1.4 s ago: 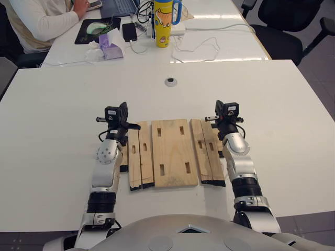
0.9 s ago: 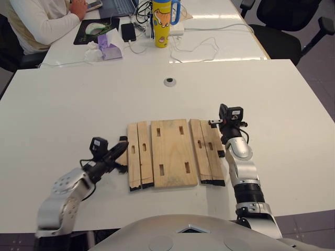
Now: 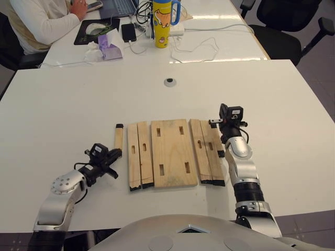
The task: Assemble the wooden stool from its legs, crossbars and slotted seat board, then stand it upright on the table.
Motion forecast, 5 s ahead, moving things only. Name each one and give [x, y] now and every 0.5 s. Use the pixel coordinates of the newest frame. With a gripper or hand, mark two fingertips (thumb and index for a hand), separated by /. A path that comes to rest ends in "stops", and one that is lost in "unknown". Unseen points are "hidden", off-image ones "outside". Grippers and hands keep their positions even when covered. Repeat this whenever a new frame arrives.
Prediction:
short wooden crossbar with black ends: [119, 141] [119, 140] [119, 139] [113, 121] [125, 95] [163, 89] [170, 96] [176, 96] [202, 95] [219, 121] [218, 129]
left gripper: [118, 149]/[121, 151] [115, 148]/[120, 150] [112, 147]/[119, 149] [104, 131]/[114, 133] [115, 107]/[124, 111] [149, 101]/[158, 108] [157, 107]/[164, 114] [153, 107]/[162, 114] [132, 110]/[141, 115] [103, 116]/[106, 116] [103, 113]/[106, 113]
right gripper: [221, 104]/[224, 105] [221, 103]/[224, 104] [221, 103]/[224, 104] [218, 98]/[221, 98] [199, 89]/[204, 89] [173, 86]/[181, 86] [175, 80]/[181, 79] [182, 79]/[188, 78] [210, 81]/[217, 80] [225, 108]/[231, 107] [225, 117]/[232, 117]

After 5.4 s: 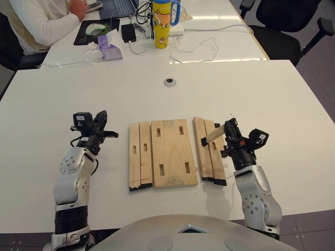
short wooden crossbar with black ends: [218, 132] [210, 130] [209, 129] [208, 128] [208, 129] [208, 129] [208, 129] [209, 128] [210, 126] [201, 119] [193, 102]
slotted wooden leg: [204, 149] [206, 144] [207, 144] [207, 144] [207, 144] [207, 144] [207, 144] [207, 144] [205, 143] [199, 136] [197, 123]
slotted wooden leg: [215, 152] [219, 151] [221, 150] [222, 150] [222, 150] [222, 150] [222, 150] [223, 150] [225, 149] stops
short wooden crossbar with black ends: [221, 140] hidden hidden [225, 139] [225, 139] [225, 139] [225, 139] [226, 138] [227, 137] [228, 137] hidden
left gripper: [103, 111]/[106, 111] [105, 108]/[108, 108] [106, 110]/[108, 110] [106, 112]/[109, 111] [107, 112]/[109, 112] [105, 113]/[107, 113] [102, 119]/[104, 118] [101, 120]/[103, 119] [101, 120]/[103, 119] [102, 118]/[104, 118] [106, 114]/[109, 114]
right gripper: [226, 121]/[233, 121] [213, 120]/[219, 118] [214, 96]/[224, 93] [212, 80]/[223, 77] [208, 85]/[211, 85] [232, 70]/[236, 70] [229, 139]/[236, 136] [209, 161]/[219, 153] [210, 162]/[220, 154] [205, 153]/[216, 147] [202, 134]/[214, 129]

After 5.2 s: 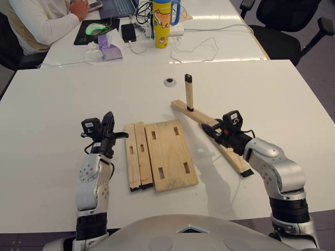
short wooden crossbar with black ends: [189, 93] [175, 88] [169, 90] [169, 89] [175, 101] [182, 107] [176, 100] [167, 94] [157, 80] [150, 63] [150, 70]
slotted wooden leg: [197, 116] [189, 111] [184, 110] [184, 109] [185, 120] [186, 124] [184, 121] [183, 114] [179, 95] [174, 76] [174, 80]
left gripper: [109, 112]/[111, 112] [153, 115]/[157, 116] [165, 94]/[168, 95] [159, 108]/[161, 109] [154, 114]/[157, 115] [153, 111]/[156, 112] [153, 111]/[156, 112] [155, 111]/[158, 113] [159, 112]/[162, 113] [154, 101]/[158, 105] [143, 79]/[146, 91]
right gripper: [202, 124]/[215, 119] [194, 115]/[208, 109] [191, 114]/[206, 107] [190, 113]/[205, 106] [194, 130]/[207, 121] [198, 137]/[208, 129] [195, 129]/[207, 122] [191, 117]/[204, 110] [185, 91]/[198, 85] [180, 65]/[194, 61] [179, 69]/[193, 64]

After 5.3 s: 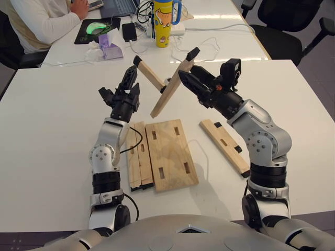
short wooden crossbar with black ends: [150, 74] [158, 42] [136, 22] [120, 21] [132, 22] [135, 24] [131, 30] [122, 44] [114, 58] [108, 68] [113, 68]
slotted wooden leg: [174, 83] [181, 53] [161, 36] [153, 37] [153, 60] [158, 60] [150, 65] [136, 75] [122, 84] [111, 92] [115, 93]
left gripper: [136, 65]/[139, 83] [136, 59]/[140, 78] [136, 56]/[140, 76] [128, 53]/[136, 73] [113, 41]/[125, 64] [120, 43]/[129, 63] [124, 49]/[128, 64] [111, 59]/[116, 74] [99, 69]/[104, 84] [90, 77]/[94, 92] [95, 77]/[98, 93]
right gripper: [178, 71]/[193, 66] [185, 37]/[200, 36] [167, 15]/[185, 15] [157, 19]/[174, 19] [168, 64]/[186, 61] [172, 66]/[191, 62] [171, 79]/[185, 65] [179, 116]/[187, 100] [188, 153]/[189, 135] [194, 183]/[189, 164] [188, 186]/[184, 168]
person's right hand: [83, 2]/[88, 3] [85, 2]/[91, 4] [86, 2]/[93, 5] [86, 3]/[92, 5] [85, 2]/[91, 4] [86, 3]/[92, 4] [84, 2]/[89, 3] [88, 10]/[95, 11] [93, 18]/[101, 19] [96, 24]/[106, 26] [96, 25]/[106, 27]

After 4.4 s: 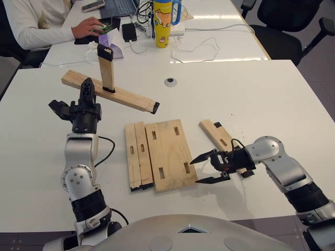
short wooden crossbar with black ends: [107, 68] [112, 68] [124, 79] [137, 92] [143, 97] [150, 103] [159, 111] [164, 113] [163, 110] stops
wooden seat board with four slots: [171, 155] [170, 155] [169, 142] [168, 126] [168, 119] [168, 119] [169, 119] [169, 117] [167, 115] stops
slotted wooden leg: [110, 92] [114, 93] [118, 98] [122, 104] [124, 104] [127, 103] [133, 105] [137, 105] stops
left gripper: [89, 77]/[94, 92] [94, 77]/[98, 92] [103, 82]/[103, 95] [113, 88]/[109, 97] [117, 89]/[111, 97] [123, 91]/[114, 98] [134, 96]/[122, 101] [139, 96]/[126, 97] [127, 90]/[111, 89] [106, 90]/[91, 90] [127, 145]/[116, 143]
right gripper: [195, 182]/[190, 163] [189, 185]/[185, 167] [180, 172]/[180, 156] [170, 154]/[174, 140] [166, 146]/[173, 132] [167, 145]/[173, 132] [167, 145]/[173, 132] [168, 144]/[174, 131] [173, 139]/[181, 126] [186, 129]/[195, 118] [194, 128]/[203, 117]

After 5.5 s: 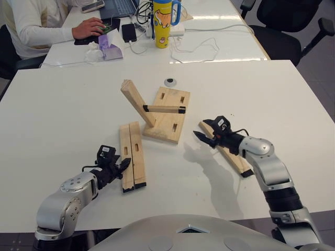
slotted wooden leg: [126, 158] [110, 141] [108, 140] [108, 140] [102, 96] [94, 40] [117, 19] [145, 28] [160, 40] [163, 39] [179, 31]
left gripper: [130, 158]/[120, 155] [114, 142]/[103, 139] [116, 143]/[101, 141] [115, 148]/[100, 146] [110, 109]/[91, 105] [104, 58]/[81, 52] [124, 44]/[100, 31] [145, 57]/[124, 40] [154, 69]/[136, 51] [152, 69]/[133, 50] [147, 67]/[125, 45]
right gripper: [193, 131]/[203, 121] [192, 132]/[201, 121] [191, 132]/[201, 121] [191, 133]/[200, 122] [195, 85]/[205, 78] [200, 24]/[212, 22] [187, 0]/[204, 0] [181, 0]/[201, 0] [185, 0]/[206, 0] [185, 0]/[208, 0] [202, 0]/[221, 0]
person's right hand: [96, 24]/[106, 27] [96, 25]/[105, 27] [96, 24]/[106, 27] [96, 24]/[106, 27] [90, 16]/[98, 19] [83, 7]/[89, 9] [81, 2]/[87, 5] stops

